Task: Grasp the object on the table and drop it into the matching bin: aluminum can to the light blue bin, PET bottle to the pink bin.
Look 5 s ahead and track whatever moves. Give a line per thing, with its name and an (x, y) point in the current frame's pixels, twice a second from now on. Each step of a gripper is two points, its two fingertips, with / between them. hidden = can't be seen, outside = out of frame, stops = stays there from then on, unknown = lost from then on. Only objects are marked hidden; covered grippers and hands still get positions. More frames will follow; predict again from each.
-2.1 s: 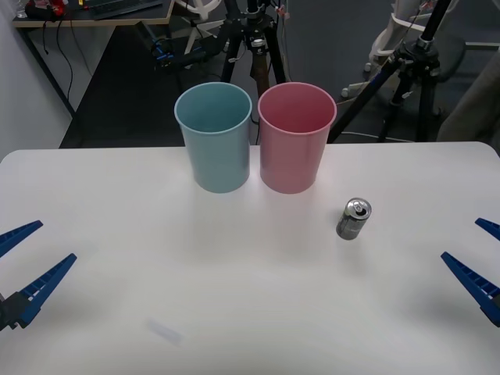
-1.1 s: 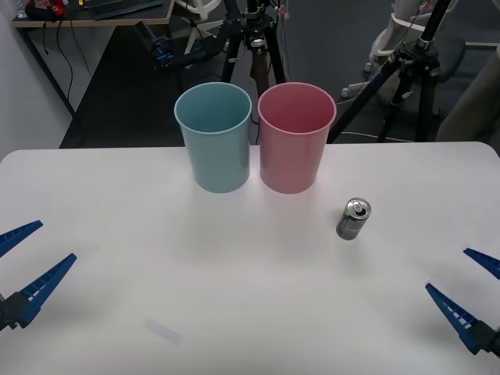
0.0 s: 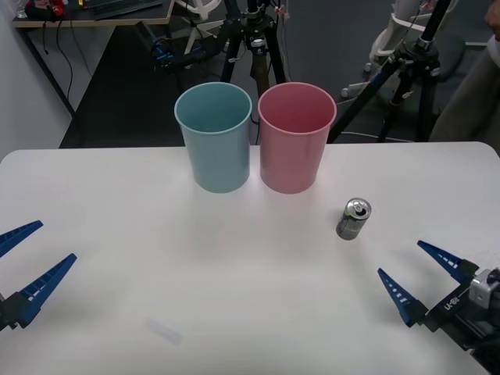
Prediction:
aluminum can: (354, 219) (354, 219) (354, 219) (354, 219) (354, 219) (354, 219) (353, 218) (353, 218) (362, 218) (387, 217) (377, 193)
robot's right gripper: (384, 272)/(420, 246) (363, 260)/(398, 235) (347, 247)/(381, 223) (341, 236)/(375, 213) (334, 229)/(369, 208) (328, 224)/(363, 203) (328, 219)/(357, 202) (341, 213)/(345, 210) (345, 210)/(348, 209) (368, 209)/(370, 207) (391, 198)/(394, 196)

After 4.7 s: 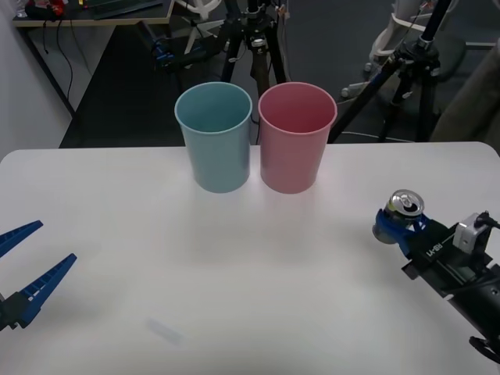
aluminum can: (398, 216) (358, 172) (317, 127) (270, 84) (235, 54) (220, 57) (214, 78) (209, 103) (205, 118) hidden hidden
robot's right gripper: (384, 206)/(387, 205) (376, 177)/(379, 175) (311, 118)/(314, 116) (255, 73)/(259, 71) (221, 43)/(224, 42) (211, 49)/(215, 48) (206, 53)/(209, 52) (195, 57)/(220, 48) (182, 61)/(228, 45) (188, 59)/(235, 42) (237, 102)/(283, 78)

